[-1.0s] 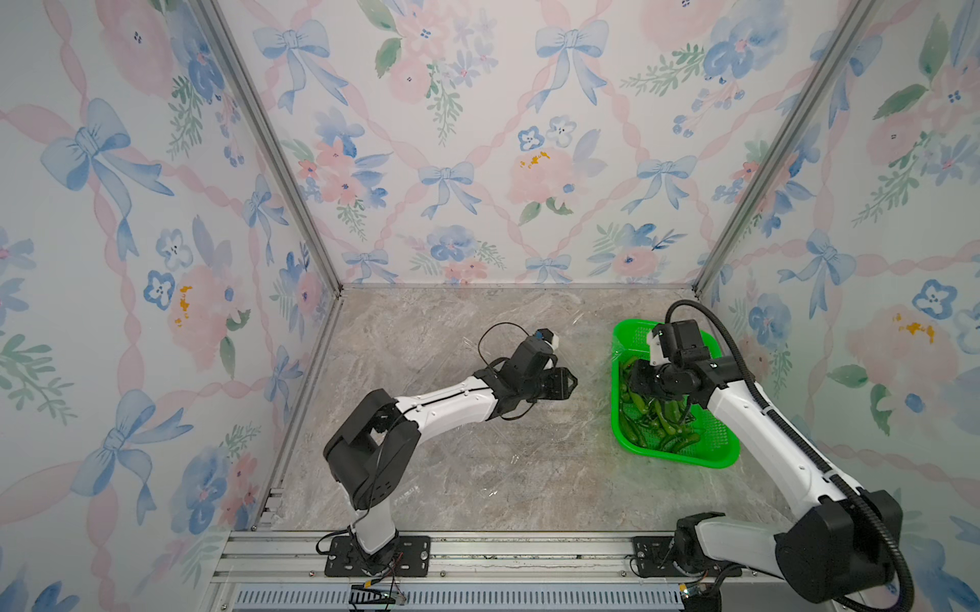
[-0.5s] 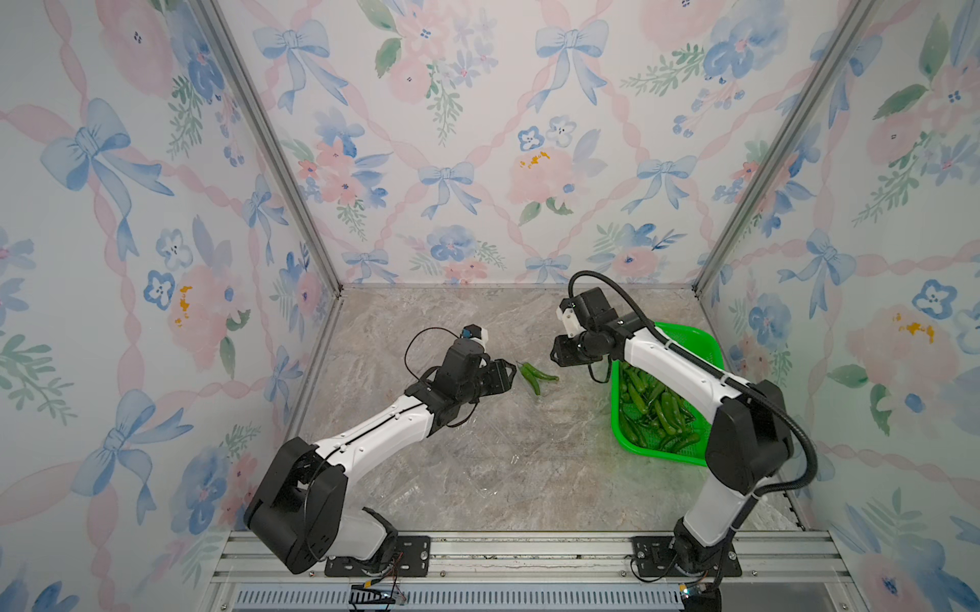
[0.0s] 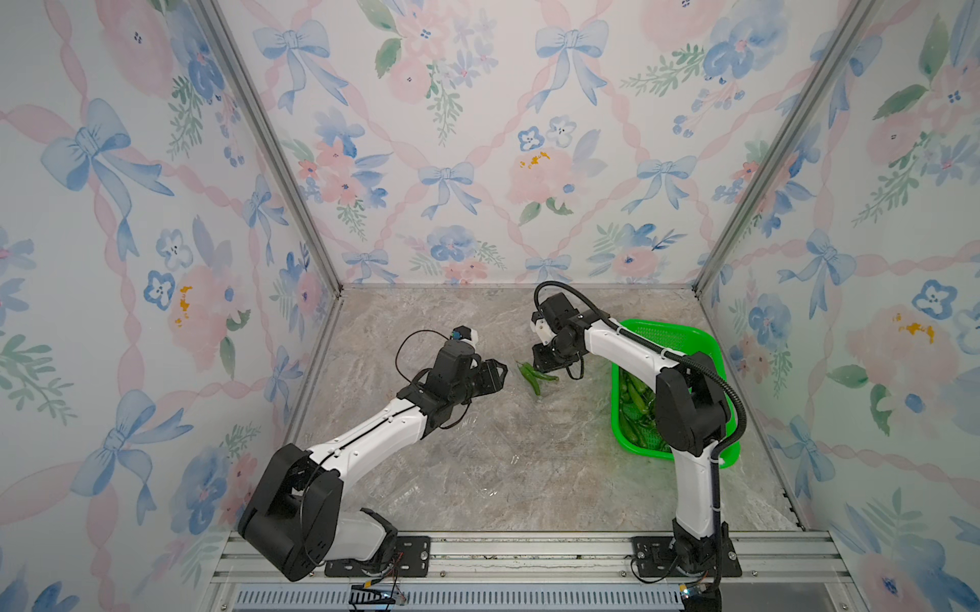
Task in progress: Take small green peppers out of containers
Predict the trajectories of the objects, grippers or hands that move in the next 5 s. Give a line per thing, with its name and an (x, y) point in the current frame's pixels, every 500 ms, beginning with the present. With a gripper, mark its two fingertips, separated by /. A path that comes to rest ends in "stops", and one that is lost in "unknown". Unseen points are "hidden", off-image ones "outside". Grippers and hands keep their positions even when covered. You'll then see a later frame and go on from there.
small green pepper: (530, 379) (528, 379) (527, 377) (527, 375) (553, 362) (585, 347) (621, 358) (636, 384) stops
small green pepper: (542, 373) (538, 373) (536, 373) (536, 373) (564, 359) (599, 341) (636, 354) (652, 384) (651, 387) (651, 387) hidden
robot's left gripper: (491, 373)/(506, 369) (488, 374)/(504, 369) (487, 373)/(503, 368) (487, 373)/(502, 368) (491, 368)/(507, 363) (521, 354)/(536, 350) (564, 354)/(581, 353) (609, 368)/(627, 371) (618, 377)/(636, 381) (566, 350)/(590, 358) (435, 333)/(471, 334)
robot's right gripper: (535, 368)/(546, 365) (532, 376)/(543, 372) (532, 377)/(541, 373) (533, 376)/(537, 374) (540, 350)/(544, 348) (578, 348)/(583, 347) (649, 353)/(654, 354) (663, 382)/(668, 385) (654, 379)/(674, 388) (624, 360)/(662, 365) (633, 353)/(676, 355)

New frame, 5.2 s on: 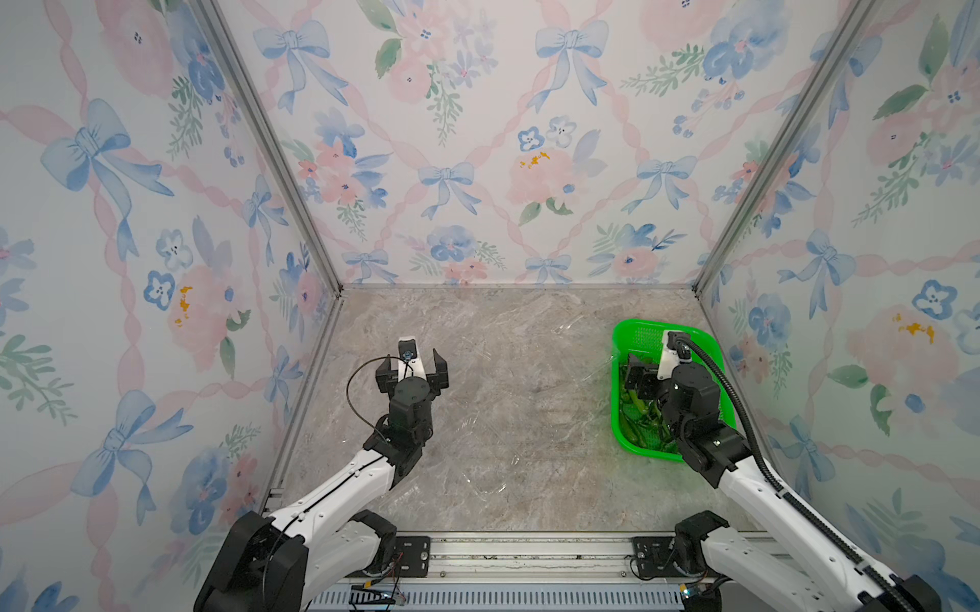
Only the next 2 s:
robot's left gripper: (393, 355)/(435, 350) (382, 376)/(421, 373) stops
robot's right gripper: (630, 355)/(674, 357) (639, 369)/(683, 372) (640, 372)/(682, 373) (623, 375)/(661, 373) (633, 364)/(670, 366)

